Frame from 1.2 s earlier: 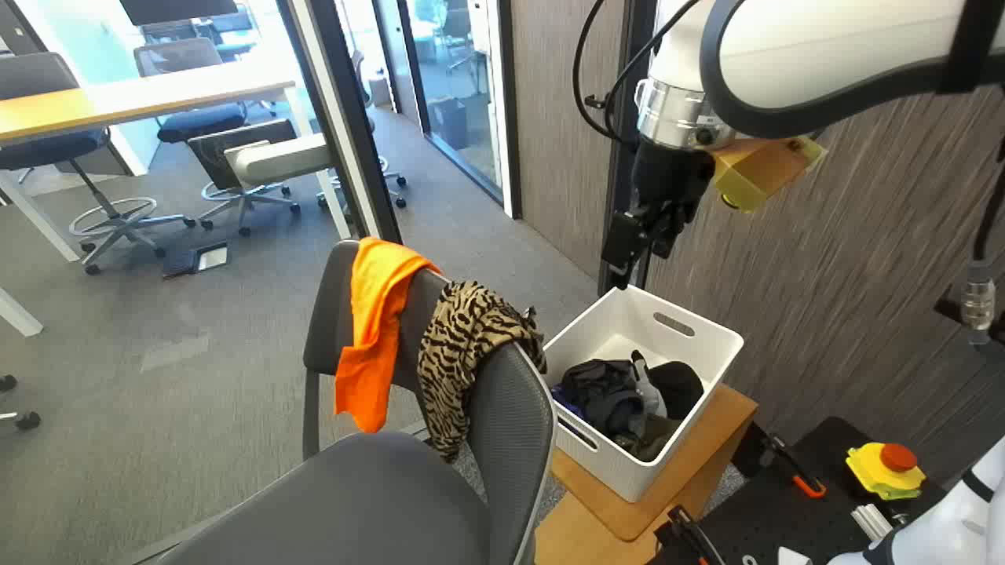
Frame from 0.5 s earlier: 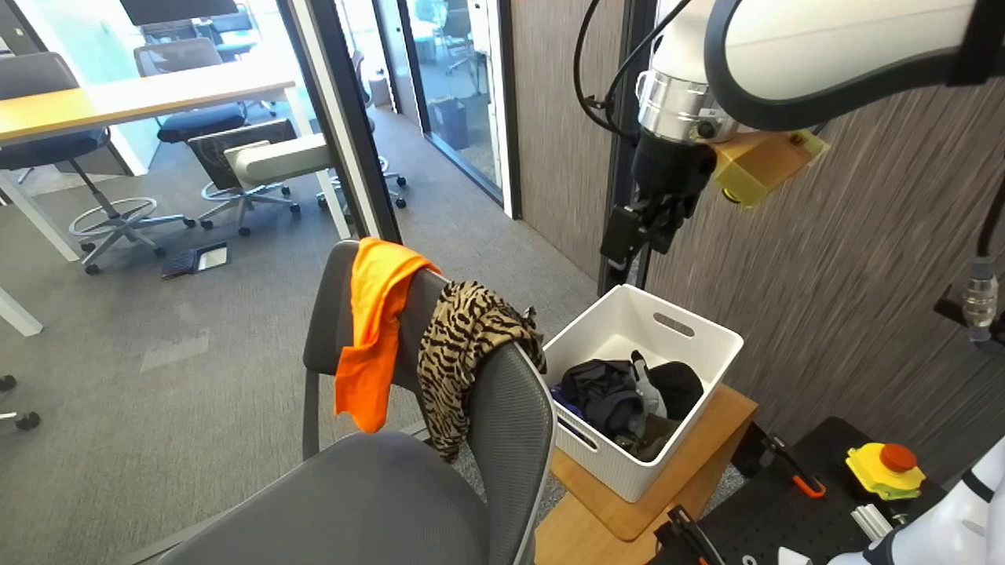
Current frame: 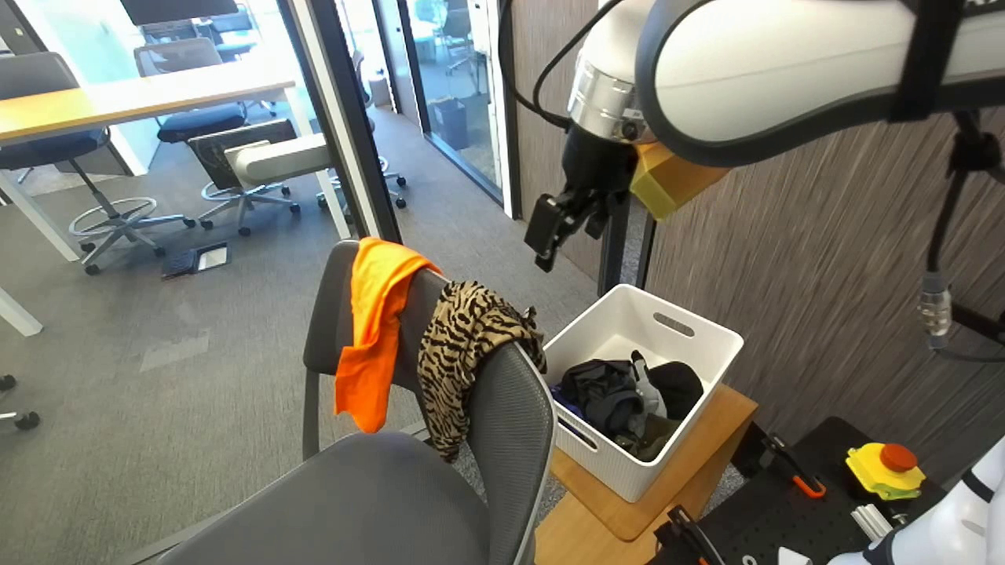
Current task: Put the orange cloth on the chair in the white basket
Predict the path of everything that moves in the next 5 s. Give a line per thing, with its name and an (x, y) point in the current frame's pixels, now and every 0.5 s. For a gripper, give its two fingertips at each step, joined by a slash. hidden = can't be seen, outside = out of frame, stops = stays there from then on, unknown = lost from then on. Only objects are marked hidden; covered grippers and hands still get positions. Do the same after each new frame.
orange cloth: (377, 322) (377, 322) (377, 322) (377, 322) (378, 316) (384, 295) (390, 274) (424, 256) (511, 242) (580, 248) (609, 286)
gripper: (592, 235)/(547, 266) (499, 224)/(445, 250) (452, 219)/(398, 239) (424, 246)/(367, 262) (414, 253)/(378, 263) (407, 255)/(389, 260) (406, 236)/(400, 238) (439, 177)/(432, 177) (522, 163)/(515, 163) (596, 186)/(589, 187) (631, 235)/(624, 235)

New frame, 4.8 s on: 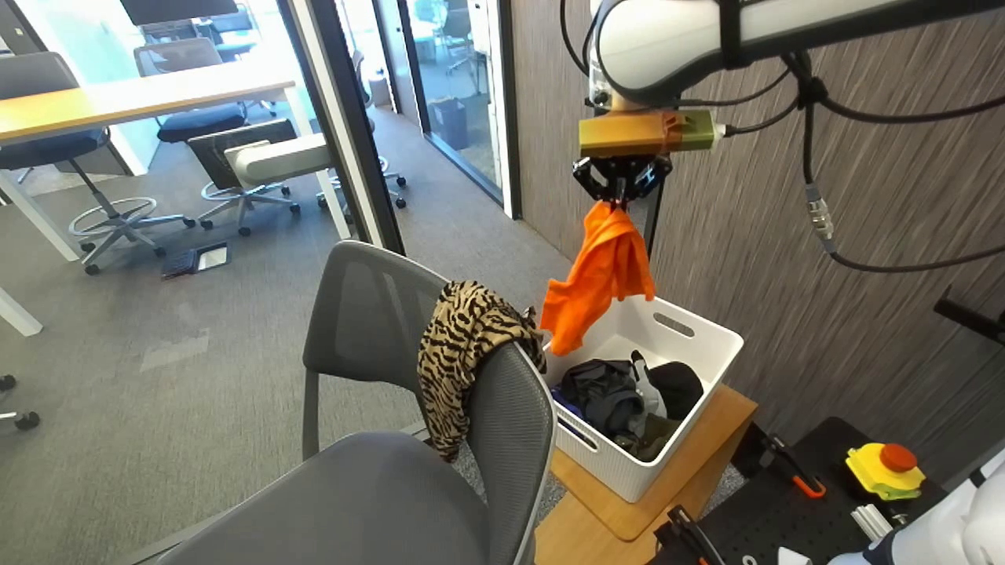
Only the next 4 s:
orange cloth: (598, 276) (625, 300) (621, 316) (619, 339) stops
gripper: (621, 217)/(614, 217) (641, 253)/(636, 253) (639, 275)/(634, 275) (634, 309)/(630, 308) (634, 325)/(629, 324) (635, 318)/(615, 315) (654, 286)/(608, 285) (708, 247)/(656, 264) (748, 242)/(705, 269)

